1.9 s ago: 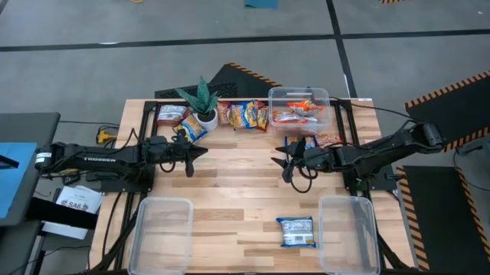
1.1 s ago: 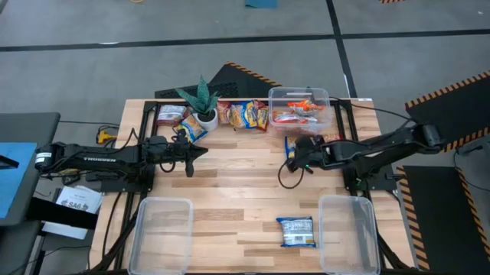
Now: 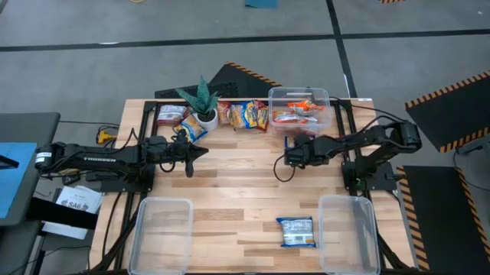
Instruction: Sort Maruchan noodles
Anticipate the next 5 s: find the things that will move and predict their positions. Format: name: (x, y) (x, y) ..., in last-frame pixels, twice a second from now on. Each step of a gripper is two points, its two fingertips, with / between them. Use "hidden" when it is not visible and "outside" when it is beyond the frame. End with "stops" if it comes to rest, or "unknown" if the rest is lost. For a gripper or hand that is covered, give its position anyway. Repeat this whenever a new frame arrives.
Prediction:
blue and yellow noodle packet: (301, 144) (299, 145) hidden (240, 183) (240, 184) (239, 184) (239, 183) (239, 182) (244, 176) (262, 181) (306, 203)
robot's right gripper: (305, 146)/(305, 146) (296, 150)/(296, 150) (282, 157)/(282, 157) (245, 179)/(245, 179) (242, 178)/(242, 177) (245, 188)/(245, 182) (251, 183)/(247, 170) (251, 177)/(249, 168) (253, 169)/(253, 169) (264, 172)/(264, 172) (321, 204)/(321, 204)

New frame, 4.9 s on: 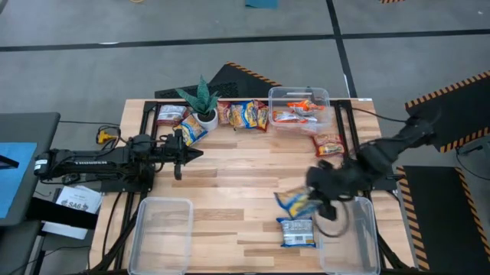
blue and yellow noodle packet: (297, 202) (342, 210) (339, 224) (338, 231) stops
blue and yellow noodle packet: (243, 115) (243, 115) (243, 115) (243, 115) (243, 115) (243, 115) (243, 115) (242, 116) (240, 120) (258, 139) (303, 183)
robot's right gripper: (308, 199)/(308, 199) (355, 211)/(355, 211) (354, 214)/(357, 211) (313, 200)/(319, 191) (251, 168)/(255, 156) (242, 136)/(244, 126) (243, 128)/(246, 119) (245, 128)/(248, 120) (246, 127)/(246, 127) (261, 142)/(261, 142) (313, 197)/(313, 197)

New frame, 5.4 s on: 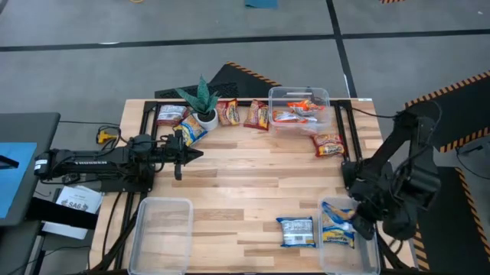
blue and yellow noodle packet: (339, 218) (340, 231) (337, 250) stops
blue and yellow noodle packet: (190, 130) (190, 130) (190, 130) (190, 130) (190, 130) (190, 130) (190, 130) (191, 129) (199, 139) (210, 151) (220, 162)
robot's left gripper: (203, 153)/(203, 153) (203, 153)/(203, 153) (203, 151)/(203, 151) (203, 151)/(203, 151) (203, 152)/(203, 152) (202, 146)/(202, 146) (193, 133)/(199, 138) (187, 130)/(195, 136) (193, 140)/(196, 142) (198, 154)/(198, 154) (221, 160)/(221, 160)
robot's right gripper: (352, 220)/(352, 220) (353, 230)/(354, 229) (344, 223)/(345, 221) (301, 173)/(302, 171) (273, 157)/(275, 155) (265, 143)/(266, 141) (265, 143)/(266, 141) (265, 143)/(266, 141) (265, 143)/(266, 141) (264, 147)/(265, 145) (259, 159)/(259, 156)

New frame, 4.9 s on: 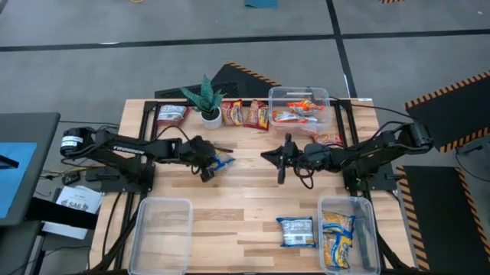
blue and yellow noodle packet: (218, 160) (223, 165) (220, 164) (219, 163) (218, 163) (217, 163) (248, 168) (279, 183) (311, 208) (333, 225) (352, 225)
robot's left gripper: (216, 160)/(216, 160) (228, 160)/(228, 160) (214, 159)/(214, 159) (206, 157)/(206, 157) (206, 156)/(206, 156) (206, 156)/(206, 156) (206, 155)/(206, 155) (206, 153)/(206, 153) (205, 149)/(205, 149) stops
robot's right gripper: (260, 155)/(261, 153) (249, 171)/(249, 165) (227, 180)/(228, 168) (224, 182)/(224, 170) (226, 180)/(226, 168) (226, 170)/(227, 169) (252, 163)/(252, 163) (289, 176)/(289, 175) (325, 206)/(325, 206) (349, 224)/(349, 224) (356, 216)/(356, 216)

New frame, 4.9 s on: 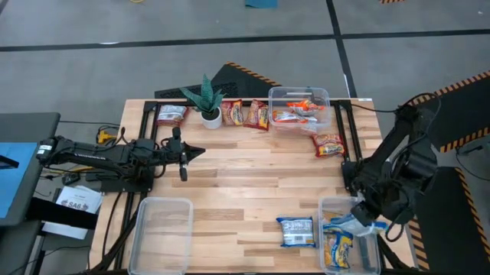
blue and yellow noodle packet: (353, 225) (348, 224) (343, 223) stops
blue noodle packet with white label: (296, 231) (296, 231) (296, 231) (296, 231) (296, 231) (296, 231) (297, 232) (299, 232) (297, 228) (287, 213) (329, 216)
robot's right gripper: (361, 220)/(361, 220) (349, 210)/(350, 209) (342, 213)/(349, 209) (303, 182)/(310, 174) (290, 237)/(293, 227) (289, 230)/(291, 218) (285, 230)/(287, 218) (288, 231)/(289, 221) (284, 225)/(285, 224) (273, 213)/(273, 213) (317, 201)/(317, 201)

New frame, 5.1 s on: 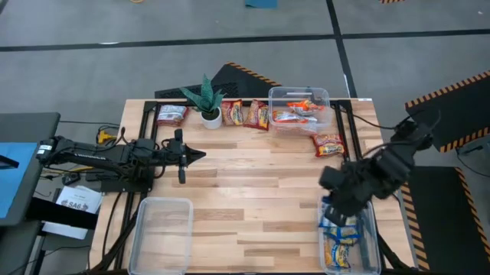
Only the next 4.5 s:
blue noodle packet with white label: (338, 216) (336, 230) (333, 235) stops
red noodle packet: (328, 144) (328, 144) (328, 144) (328, 144) (328, 144) (327, 145) (317, 151) (267, 175) (231, 192) (228, 195)
robot's left gripper: (206, 153)/(206, 153) (206, 153)/(206, 153) (206, 153)/(206, 153) (206, 154)/(206, 154) (206, 156)/(206, 156) (206, 156)/(206, 156) (206, 156)/(206, 156) (206, 155)/(206, 155) (206, 156)/(206, 156) (216, 161)/(216, 161)
robot's right gripper: (327, 203)/(327, 203) (337, 227)/(338, 226) (325, 221)/(329, 214) (298, 172)/(304, 163) (322, 151)/(330, 148) (331, 147)/(331, 147) (314, 157)/(314, 157) (263, 183)/(263, 183) (230, 194)/(230, 192) (266, 163)/(267, 162)

